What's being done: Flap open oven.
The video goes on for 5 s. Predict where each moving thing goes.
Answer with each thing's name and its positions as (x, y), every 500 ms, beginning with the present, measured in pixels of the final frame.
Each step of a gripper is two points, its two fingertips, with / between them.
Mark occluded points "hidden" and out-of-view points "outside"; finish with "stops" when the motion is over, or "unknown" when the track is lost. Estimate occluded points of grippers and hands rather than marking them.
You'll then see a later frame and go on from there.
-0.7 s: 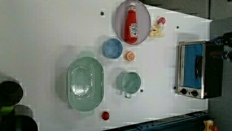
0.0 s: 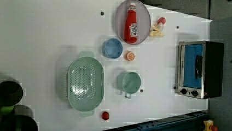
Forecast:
blue oven door with black handle: (192, 67) (192, 67) (192, 67) (192, 67) (192, 67) (192, 67) (192, 67) (192, 67) (191, 66) (187, 66) (179, 66)
black robot gripper: outside outside outside (217, 72)/(217, 75) (213, 71)/(213, 73) (208, 70)/(208, 72) (202, 69)/(202, 71) (198, 68)/(198, 70) (195, 67)/(195, 69) (185, 66)/(185, 68) (172, 66)/(172, 68)

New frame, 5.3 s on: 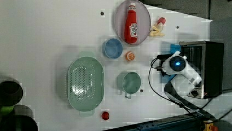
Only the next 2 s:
black robot gripper: (164, 66)/(164, 68) (166, 66)/(166, 68) (178, 64)/(178, 66) (191, 61)/(191, 64) (199, 60)/(199, 63)

